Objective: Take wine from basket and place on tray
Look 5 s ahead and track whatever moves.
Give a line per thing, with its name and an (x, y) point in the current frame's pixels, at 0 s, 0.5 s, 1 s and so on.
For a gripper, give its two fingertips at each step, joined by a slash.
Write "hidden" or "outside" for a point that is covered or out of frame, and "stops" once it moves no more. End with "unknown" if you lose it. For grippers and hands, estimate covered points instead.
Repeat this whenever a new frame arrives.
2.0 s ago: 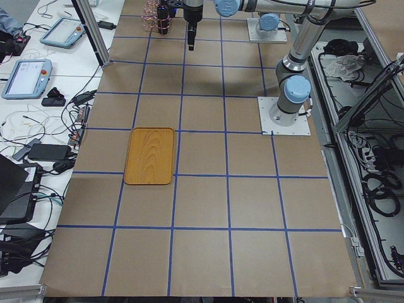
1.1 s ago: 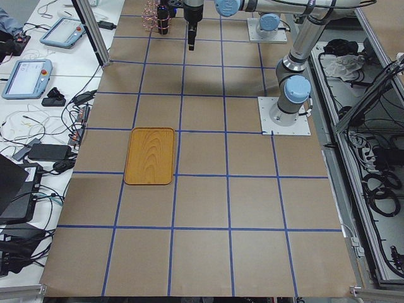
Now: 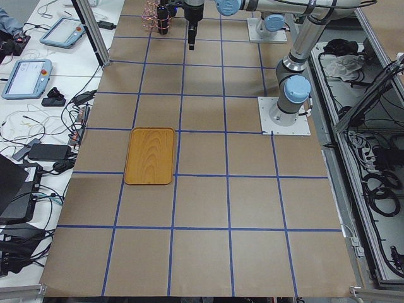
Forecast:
dark wine bottle: hidden hidden (198, 50) (200, 53) (202, 57) (204, 61) stops
robot's left gripper: (192, 50)/(194, 37) (192, 50)/(194, 37) (191, 49)/(194, 37) (191, 50)/(194, 38) (191, 51)/(195, 39) (191, 51)/(195, 39) (192, 52)/(195, 39) (196, 47)/(195, 34) (202, 44)/(202, 33) (204, 50)/(204, 39) (204, 52)/(204, 44)
robot's right gripper: outside outside (195, 25)/(196, 22) (202, 42)/(203, 38) (204, 46)/(205, 42) (202, 44)/(204, 36) (191, 26)/(193, 17) outside outside outside outside

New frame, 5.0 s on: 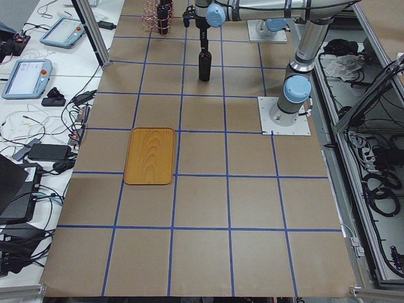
dark wine bottle: (205, 63) (205, 63) (205, 63) (204, 62) (200, 62) (193, 65) (185, 79) (177, 93) (163, 107) (155, 118) (149, 125)
robot's left gripper: (204, 52)/(204, 44) (205, 51)/(205, 46) (205, 50)/(205, 46) (204, 48)/(204, 45) (200, 47)/(200, 44) (193, 49)/(193, 45) (183, 62)/(184, 57) (176, 80)/(177, 75) (160, 96)/(162, 90) (150, 110)/(151, 105) (147, 115)/(149, 109)

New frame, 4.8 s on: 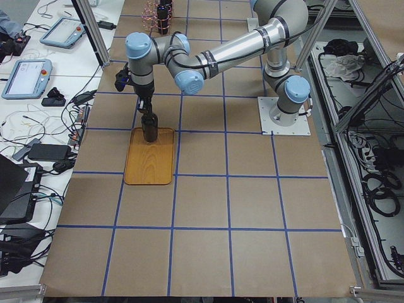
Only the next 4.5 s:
robot's left gripper: (147, 114)/(149, 108) (147, 117)/(149, 111) (149, 120)/(150, 114) (149, 121)/(151, 114) (149, 118)/(153, 106) (161, 91)/(163, 78) (176, 53)/(178, 41) (188, 45)/(190, 34) (189, 44)/(192, 32) (190, 43)/(192, 31)

